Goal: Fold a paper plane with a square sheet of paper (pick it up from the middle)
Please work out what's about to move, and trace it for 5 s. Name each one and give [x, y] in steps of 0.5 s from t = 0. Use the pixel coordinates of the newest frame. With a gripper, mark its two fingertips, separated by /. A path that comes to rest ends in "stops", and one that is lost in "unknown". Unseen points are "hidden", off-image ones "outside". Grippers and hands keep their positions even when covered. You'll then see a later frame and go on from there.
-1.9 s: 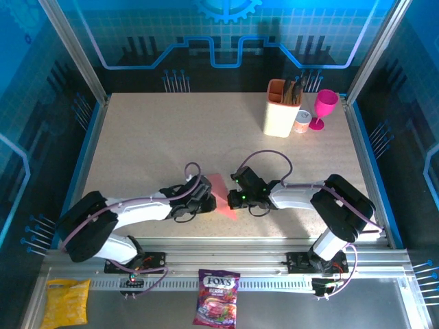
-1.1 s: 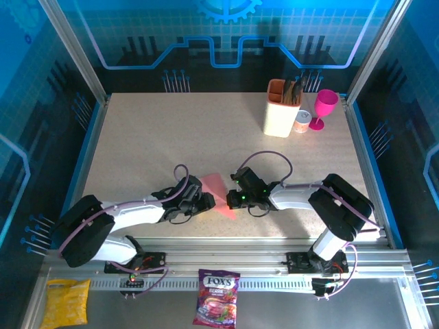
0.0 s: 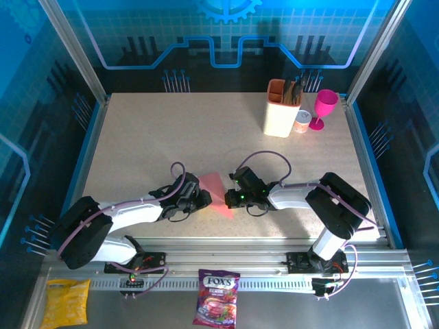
robot's left gripper: [204, 202]/[209, 199] [207, 199]/[208, 199] [207, 199]/[207, 199] [205, 203]/[205, 203] [204, 203]/[204, 203] [202, 203]/[203, 203] [202, 204]/[203, 203] [202, 204]/[202, 204] [202, 204]/[202, 204] [203, 204]/[203, 204] [195, 196]/[199, 194]
robot's right gripper: [227, 200]/[227, 200] [227, 200]/[227, 200] [219, 201]/[225, 198] [215, 213]/[223, 208] [217, 211]/[221, 208] [216, 211]/[223, 206] [211, 213]/[219, 207] [214, 213]/[220, 209] [216, 213]/[219, 211] [218, 212]/[218, 212] [220, 210]/[221, 210]

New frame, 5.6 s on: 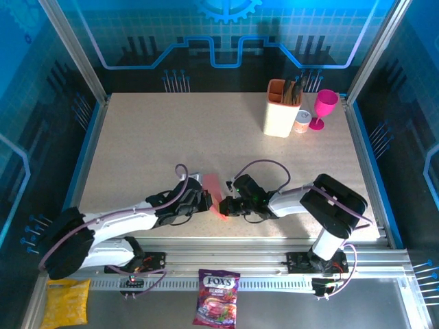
robot's left gripper: [210, 199]/[210, 199] [215, 198]/[215, 198] [218, 194]/[218, 194] [216, 191]/[216, 191] stops
robot's right gripper: [220, 210]/[220, 210] [220, 211]/[220, 211] [220, 211]/[220, 211] [220, 211]/[220, 211] [218, 209]/[221, 209] [225, 199]/[226, 199] [216, 204]/[216, 204] [219, 207]/[219, 207] [223, 215]/[223, 215] [239, 224]/[239, 224] [218, 207]/[218, 207]

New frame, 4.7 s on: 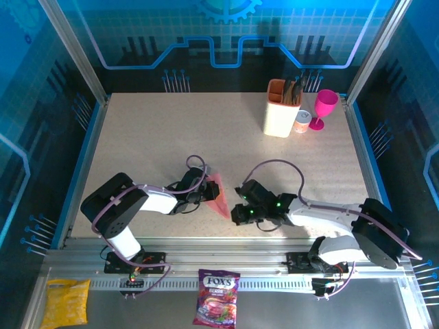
robot's left gripper: [217, 189]/[217, 189] [217, 189]/[217, 189] [214, 186]/[214, 186] [201, 177]/[201, 177] [198, 178]/[199, 178] [212, 193]/[212, 193] [214, 186]/[214, 186] [211, 182]/[211, 182] stops
robot's right gripper: [233, 217]/[234, 217] [221, 208]/[221, 208] [221, 207]/[221, 207] [220, 206]/[221, 206] [221, 207]/[221, 207] [220, 207]/[221, 207] [220, 207]/[220, 207] [225, 218]/[225, 218] [234, 212]/[239, 213] [228, 210]/[233, 212] [220, 206]/[227, 209]

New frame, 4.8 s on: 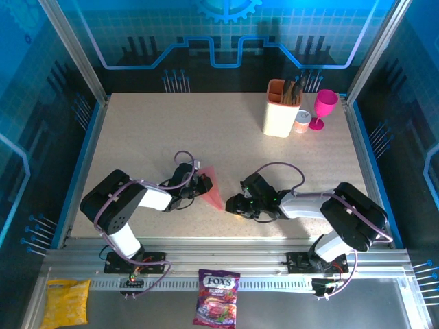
pink folded paper: [208, 187] [207, 187] [207, 187] [208, 187] [207, 187] [214, 182] [234, 174] [235, 174] [222, 176] [220, 174] [221, 172]
robot's left gripper: [210, 182]/[210, 182] [210, 182]/[210, 182] [210, 182]/[210, 182] [210, 182]/[210, 182] [210, 182]/[210, 182] [204, 172]/[204, 172] [190, 169]/[190, 169] [194, 183]/[200, 178] [211, 189]/[219, 180] [220, 183]/[226, 174] [224, 178]/[226, 176]
robot's right gripper: [226, 209]/[233, 212] [218, 203]/[227, 205] [217, 204]/[224, 206] [213, 202]/[220, 205] [214, 202]/[215, 203] [221, 197]/[221, 197] [249, 176]/[250, 176] [245, 194]/[246, 193] [233, 188]/[233, 188] [229, 189]/[230, 189] [229, 191]/[229, 191]

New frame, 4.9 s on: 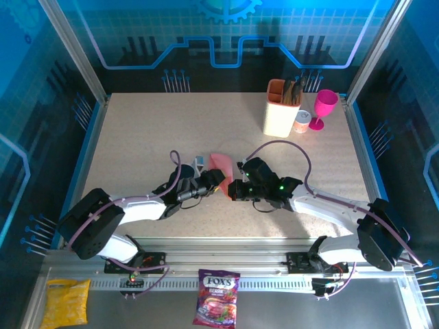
pink folded paper: [221, 173] [224, 169] [224, 166] [227, 165] [236, 162] [257, 157] [242, 185] [241, 192] stops
robot's left gripper: [224, 179]/[227, 175] [226, 175]/[226, 175] [227, 173]/[227, 172] [226, 172]/[227, 171] [220, 170]/[225, 163] [183, 169]/[191, 160] [169, 176]/[178, 166] [174, 176]/[183, 166] [252, 191]/[265, 191] [257, 197]/[271, 196] [243, 195]/[256, 193]
robot's right gripper: [229, 191]/[229, 191] [233, 184]/[244, 186] [229, 184]/[238, 188] [223, 185]/[229, 188] [236, 186]/[237, 186] [272, 182]/[273, 182] [252, 207]/[255, 203] [240, 184]/[256, 180] [287, 177]/[299, 184] [286, 185]/[296, 193] [270, 190]/[280, 196]

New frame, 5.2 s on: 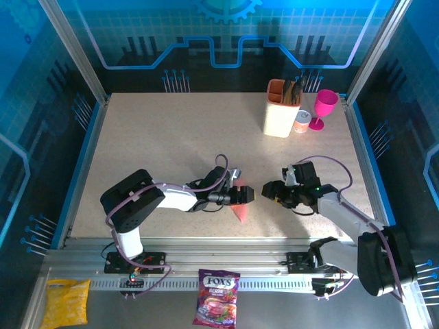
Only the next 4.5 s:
robot's left gripper: [243, 198]/[254, 196] [244, 199]/[255, 200] [245, 200]/[255, 200] [241, 182]/[249, 180] [233, 190]/[241, 188] [229, 208]/[238, 206] [213, 190]/[223, 185] [215, 188]/[224, 182] [217, 181]/[226, 176] [221, 183]/[229, 177]
robot's right gripper: [262, 193]/[272, 198] [252, 193]/[259, 197] [246, 191]/[248, 193] [249, 201]/[249, 201] [246, 199]/[250, 202] [246, 197]/[252, 200] [245, 202]/[246, 202] [230, 207]/[230, 207] [229, 206]/[229, 206] [242, 204]/[242, 205]

